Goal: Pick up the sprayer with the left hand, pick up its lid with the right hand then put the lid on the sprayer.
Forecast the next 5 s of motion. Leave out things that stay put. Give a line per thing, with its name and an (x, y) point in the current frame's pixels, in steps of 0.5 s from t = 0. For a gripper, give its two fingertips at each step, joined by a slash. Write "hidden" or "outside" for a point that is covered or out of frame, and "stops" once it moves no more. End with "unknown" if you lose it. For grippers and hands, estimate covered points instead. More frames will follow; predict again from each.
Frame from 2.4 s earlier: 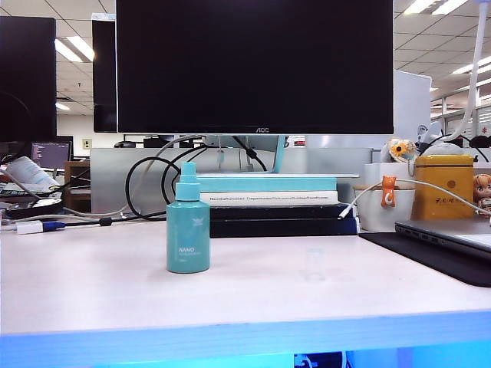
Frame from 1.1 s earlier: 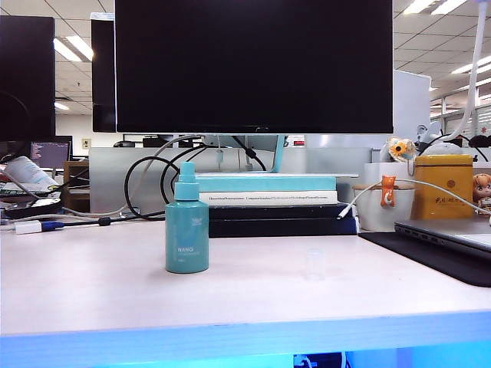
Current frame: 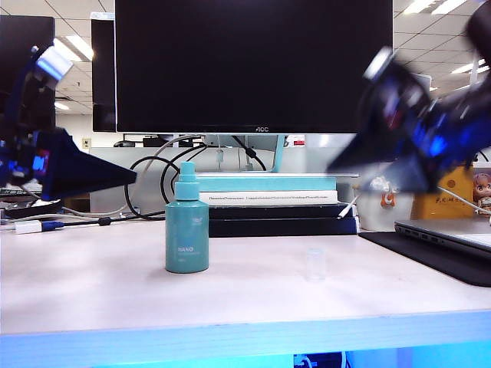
teal spray bottle: (187, 223) (187, 223) (187, 223) (187, 223) (187, 223) (189, 224) (189, 224) (190, 224) (194, 225) (212, 226) (219, 227)
clear plastic lid: (315, 264) (315, 264) (315, 264) (315, 264) (315, 264) (319, 264) (320, 260) (303, 220) (261, 138) (233, 123) (233, 141)
robot's left gripper: (126, 170)/(139, 176) (167, 186)/(173, 190) (185, 209)/(192, 214) (194, 210)/(202, 216) (195, 214)/(201, 219) (203, 220)/(208, 224) (204, 224)/(208, 228) (204, 224)/(208, 228) (206, 227)/(208, 229) (228, 225)/(229, 227) (239, 226)/(239, 227)
robot's right gripper: (325, 173)/(356, 194) (304, 227)/(339, 237) (303, 230)/(339, 239) (289, 252)/(324, 255) (296, 268)/(323, 266) (303, 267)/(316, 266) (302, 257)/(311, 257) (294, 234)/(304, 235) (245, 120)/(253, 128) (211, 102)/(219, 112) (220, 130)/(228, 137)

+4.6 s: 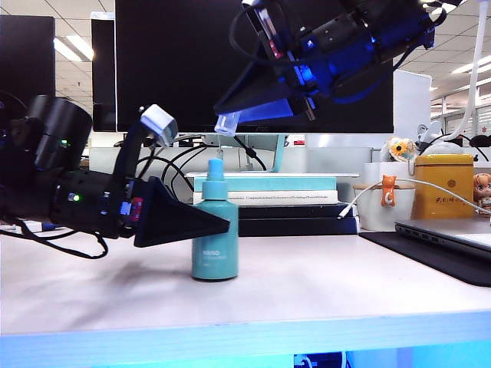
teal spray bottle: (215, 226) (220, 227) (224, 228) (234, 228) (236, 227) (235, 226) (235, 226) (231, 225) stops
clear plastic lid: (229, 120) (233, 144) (232, 151) (231, 151) (232, 152) (236, 163) (239, 169) (232, 168) stops
robot's left gripper: (231, 226)/(232, 227) (239, 226)/(239, 227) (239, 229)/(239, 230) (248, 232)/(248, 234) (248, 231)/(250, 235) (247, 231)/(249, 234) (247, 230)/(249, 234) (242, 238)/(247, 243) (231, 235)/(239, 231) (183, 202)/(195, 196) (104, 70)/(117, 72)
robot's right gripper: (213, 107)/(221, 116) (220, 134)/(228, 141) (217, 142)/(226, 149) (215, 143)/(224, 150) (218, 146)/(227, 152) (221, 149)/(230, 154) (229, 165)/(237, 169) (220, 169)/(253, 183) (249, 142)/(281, 162) (332, 78)/(364, 103) (388, 38)/(395, 41)

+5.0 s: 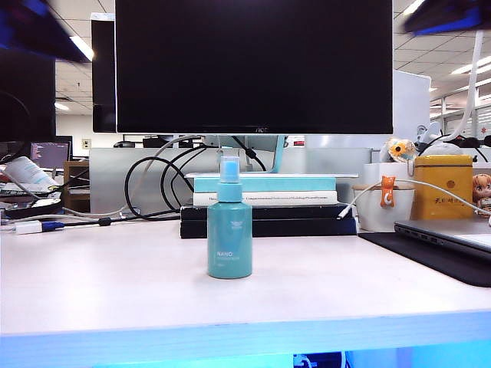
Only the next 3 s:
robot's left gripper: (92, 59)/(105, 61) outside outside outside outside outside outside
robot's right gripper: (397, 33)/(404, 35) (482, 10)/(482, 10) outside outside outside outside outside

